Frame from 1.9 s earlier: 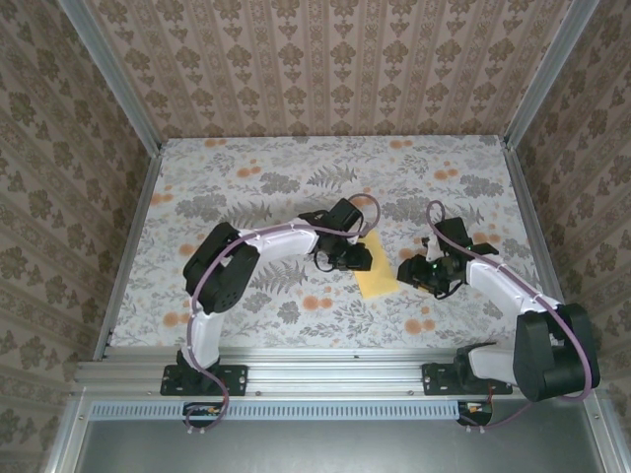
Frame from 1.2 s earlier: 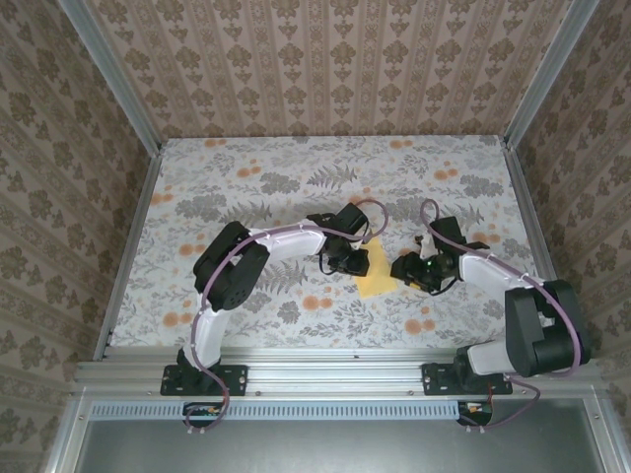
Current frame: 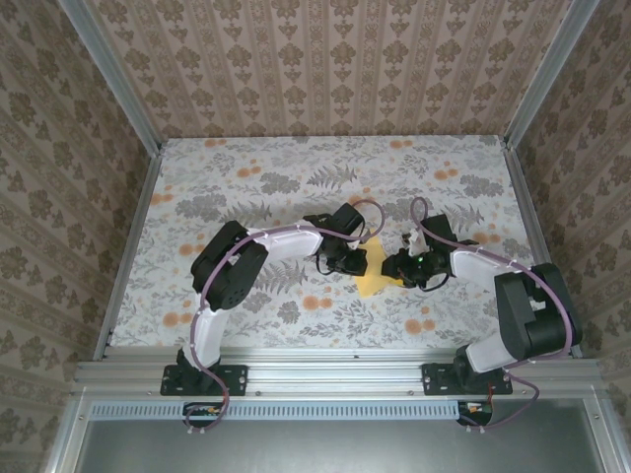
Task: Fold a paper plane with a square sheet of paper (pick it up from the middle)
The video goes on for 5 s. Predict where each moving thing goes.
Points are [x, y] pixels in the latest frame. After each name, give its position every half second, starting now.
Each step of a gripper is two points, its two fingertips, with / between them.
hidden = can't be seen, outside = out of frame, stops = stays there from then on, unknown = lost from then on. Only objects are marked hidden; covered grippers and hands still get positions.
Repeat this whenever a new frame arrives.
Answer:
yellow sheet of paper: [371, 266] [369, 264] [367, 262] [365, 260] [362, 257] [361, 257] [360, 257] [359, 256] [359, 255] stops
robot's left gripper: [358, 273]/[360, 274] [358, 273]/[361, 273] [358, 273]/[361, 273] [357, 271]/[360, 272] [347, 262]/[352, 262] [349, 258]/[353, 258] [348, 259]/[353, 259] [348, 260]/[352, 260] [349, 260]/[353, 260] [348, 260]/[353, 260] [339, 259]/[350, 258]
robot's right gripper: [379, 274]/[386, 278] [377, 271]/[378, 272] [369, 266]/[371, 267] [367, 266]/[368, 267] [366, 267]/[368, 267] [364, 266]/[366, 267] [362, 264]/[363, 266] [361, 265]/[362, 266] [359, 264]/[362, 267] [355, 262]/[361, 267] [351, 260]/[360, 266]

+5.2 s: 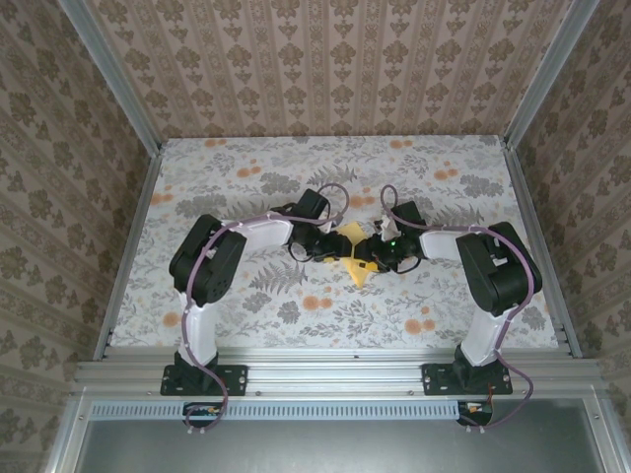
robot's left gripper: [338, 258]/[349, 256] [340, 251]/[352, 248] [346, 255]/[354, 253] [342, 260]/[351, 258] [343, 260]/[352, 259] [344, 262]/[351, 261] [346, 264]/[348, 264] [344, 267]/[344, 267] [341, 267]/[342, 266] stops
robot's right gripper: [351, 259]/[360, 266] [351, 260]/[359, 265] [354, 266]/[358, 268] [355, 267]/[358, 269] [355, 269]/[357, 271] [355, 271]/[357, 272] [355, 270]/[357, 272] [355, 262]/[359, 265] [352, 248]/[356, 250] [355, 255]/[359, 257] [355, 256]/[360, 258]

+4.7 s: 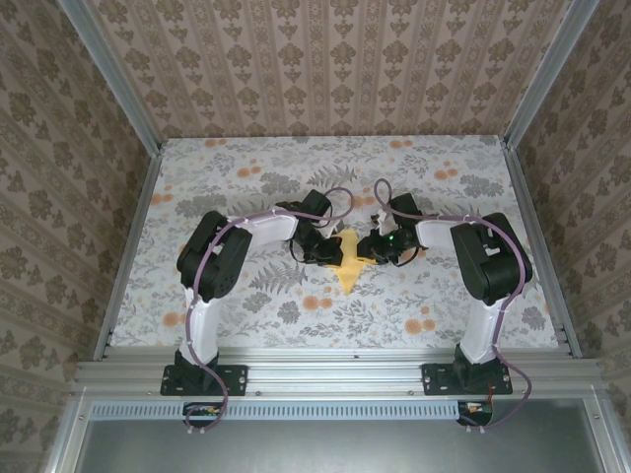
robot's left gripper: [339, 266]/[339, 266] [338, 266]/[338, 266] [338, 266]/[338, 266] [337, 265]/[337, 265] [335, 265]/[338, 265] [330, 255]/[338, 256] [346, 266]/[351, 266] [342, 277]/[345, 278] stops
robot's right gripper: [355, 256]/[360, 259] [355, 255]/[359, 257] [349, 262]/[353, 264] [349, 265]/[353, 267] [350, 266]/[353, 267] [350, 267]/[352, 268] [350, 267]/[350, 267] [349, 267]/[350, 267] [349, 267]/[350, 267] [352, 269]/[356, 271] [349, 277]/[350, 277]

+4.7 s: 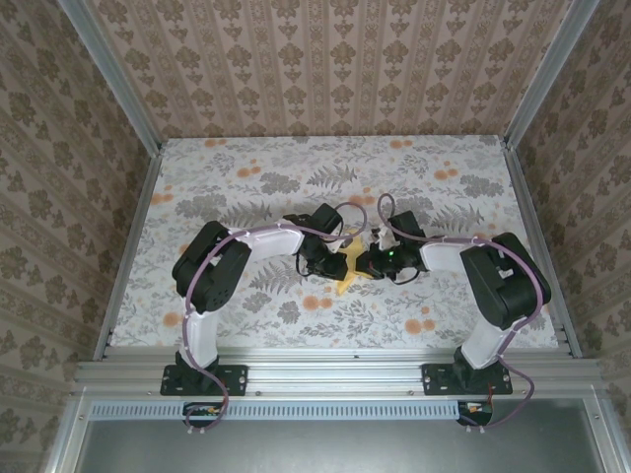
robot's left gripper: [339, 278]/[341, 279] [339, 278]/[341, 279] [339, 278]/[341, 279] [338, 278]/[341, 279] [337, 278]/[340, 278] [333, 273]/[339, 273] [342, 264]/[348, 264] [337, 267]/[342, 267] stops
robot's right gripper: [352, 270]/[354, 271] [348, 278]/[348, 278] [347, 280]/[348, 281] [342, 287]/[343, 287] [341, 288]/[342, 289] [338, 287]/[339, 287] [337, 286]/[338, 287] [337, 286]/[338, 287] [334, 289]/[335, 289] [331, 293]/[333, 293] [334, 290]/[337, 290]

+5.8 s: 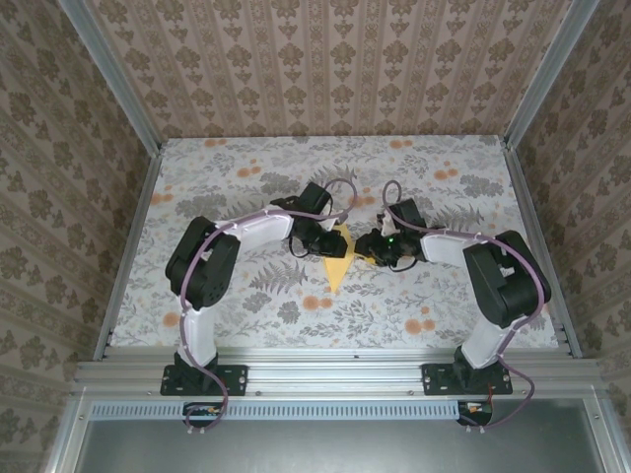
robot's left gripper: [338, 255]/[343, 256] [331, 264]/[336, 264] [327, 265]/[330, 265] stops
robot's right gripper: [353, 252]/[360, 257] [350, 249]/[358, 254] [349, 251]/[357, 255] [348, 252]/[356, 256] [347, 251]/[355, 255] [347, 254]/[355, 258] [347, 255]/[356, 259] [347, 254]/[355, 257] [345, 252]/[352, 255] [345, 253]/[348, 255] [341, 253]/[342, 254]

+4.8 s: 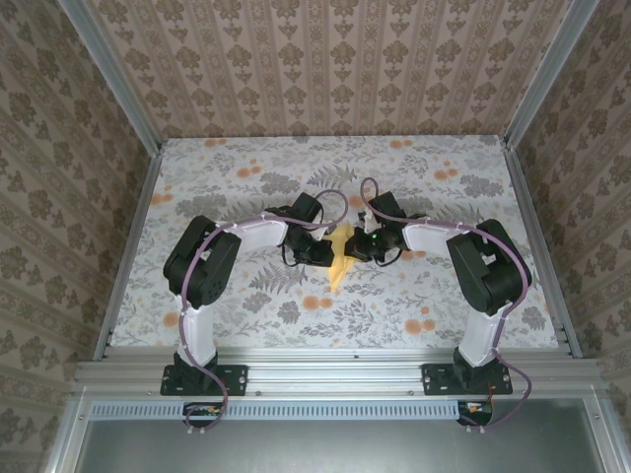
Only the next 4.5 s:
robot's right gripper: [343, 255]/[345, 256] [339, 253]/[340, 253] [334, 251]/[335, 251] [333, 252]/[334, 253] [332, 254]/[333, 254] [329, 254]/[331, 255] stops

